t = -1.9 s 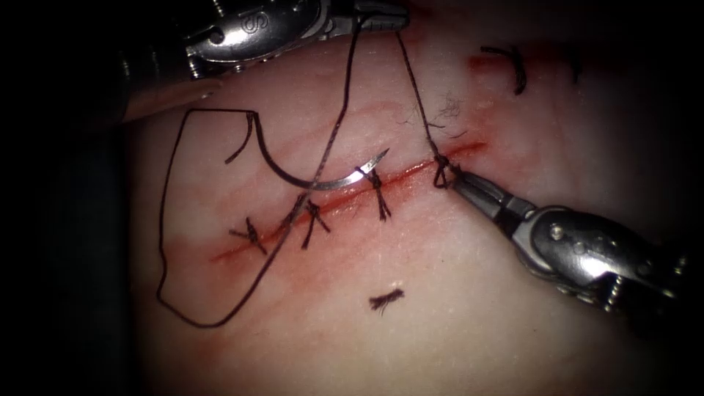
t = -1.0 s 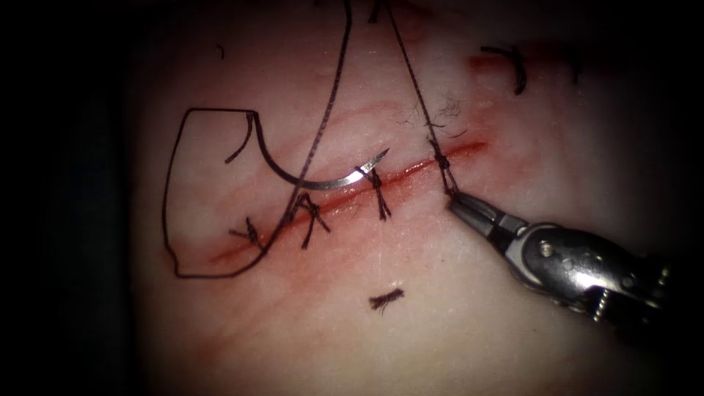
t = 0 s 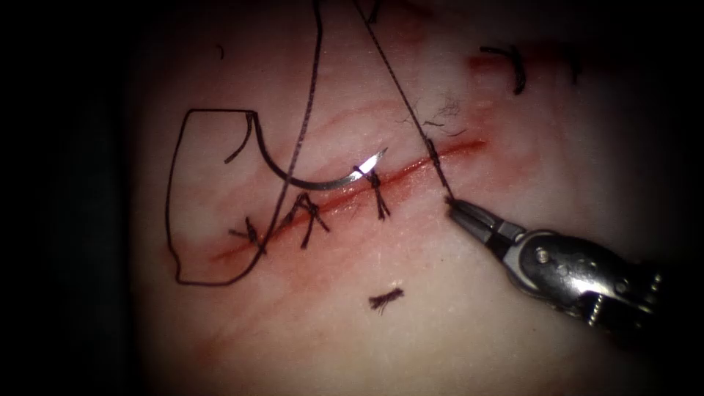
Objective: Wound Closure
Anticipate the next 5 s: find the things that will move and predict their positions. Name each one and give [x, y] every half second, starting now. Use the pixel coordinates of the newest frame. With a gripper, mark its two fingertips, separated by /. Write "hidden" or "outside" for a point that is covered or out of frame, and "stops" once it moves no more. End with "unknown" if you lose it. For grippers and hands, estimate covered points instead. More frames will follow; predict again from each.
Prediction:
long black suture thread: [273, 152] [275, 153] [277, 153] [279, 154] [281, 154] [264, 160] [268, 195] [289, 248] [310, 266] [319, 264] [319, 264]
short black suture tail: [448, 195] [458, 194] [468, 192] [479, 191] [480, 195] [478, 201] stops
left gripper: outside outside outside outside outside outside outside [627, 260]/[623, 280] [526, 268]/[523, 319] [440, 242]/[438, 309] [477, 175]/[483, 236]
right gripper: [448, 211]/[453, 201] [426, 182]/[445, 157] [404, 153]/[437, 113] [382, 124]/[429, 69] [363, 111]/[405, 58] [364, 97]/[384, 69] [408, 100]/[425, 74] [478, 115]/[508, 72] [499, 128]/[533, 77] [507, 131]/[542, 79] [560, 178]/[591, 121]

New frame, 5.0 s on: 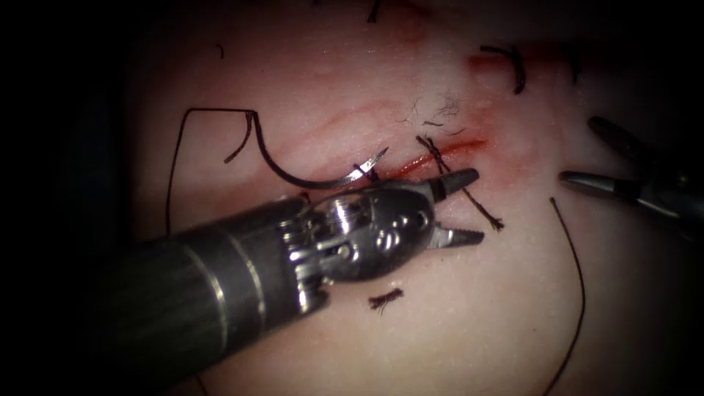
short black suture tail: [477, 204] [477, 204] [477, 204] [477, 204] [461, 202] [441, 201] [447, 205] [448, 205] [472, 213] [472, 212] [469, 206]
left gripper: [477, 175]/[483, 236] [495, 192]/[498, 250] [498, 201]/[497, 232] [507, 196]/[507, 235] [478, 198]/[478, 227] [441, 203]/[440, 217] [437, 191]/[438, 205] [447, 177]/[449, 210] [480, 192]/[480, 246] [492, 198]/[490, 242] [485, 210]/[485, 221]
right gripper: [560, 178]/[591, 121] [554, 200]/[584, 143] [553, 202]/[575, 151] [551, 203]/[574, 153] [518, 212]/[534, 154] [476, 222]/[484, 155] [433, 213]/[439, 146] [444, 216]/[449, 147] [548, 227]/[556, 163] [541, 227]/[550, 163] [529, 226]/[538, 161]

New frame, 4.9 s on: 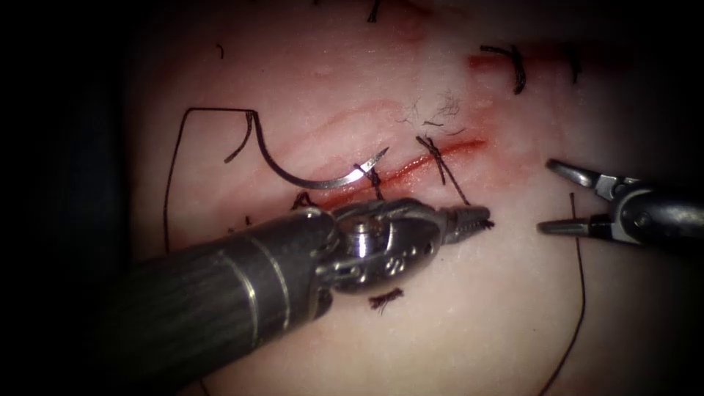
short black suture tail: [471, 207] [460, 203] [450, 199] [441, 196] [442, 197] [442, 198] [479, 261] [484, 300] [476, 302] stops
left gripper: [488, 211]/[488, 222] [472, 203]/[472, 214] [456, 195]/[456, 206] [444, 189]/[444, 200] [447, 193]/[447, 203] [451, 197]/[451, 207] [492, 265]/[492, 276] [488, 290]/[493, 327] [452, 332]/[453, 348] [409, 265]/[411, 293] [378, 129]/[384, 191]
right gripper: [538, 228]/[548, 163] [492, 221]/[500, 155] [446, 214]/[453, 148] [406, 206]/[411, 144] [389, 190]/[391, 154] [372, 174]/[372, 165] [493, 201]/[508, 130] [559, 173]/[579, 107] [548, 180]/[569, 111] [526, 165]/[531, 88] [502, 136]/[483, 49]

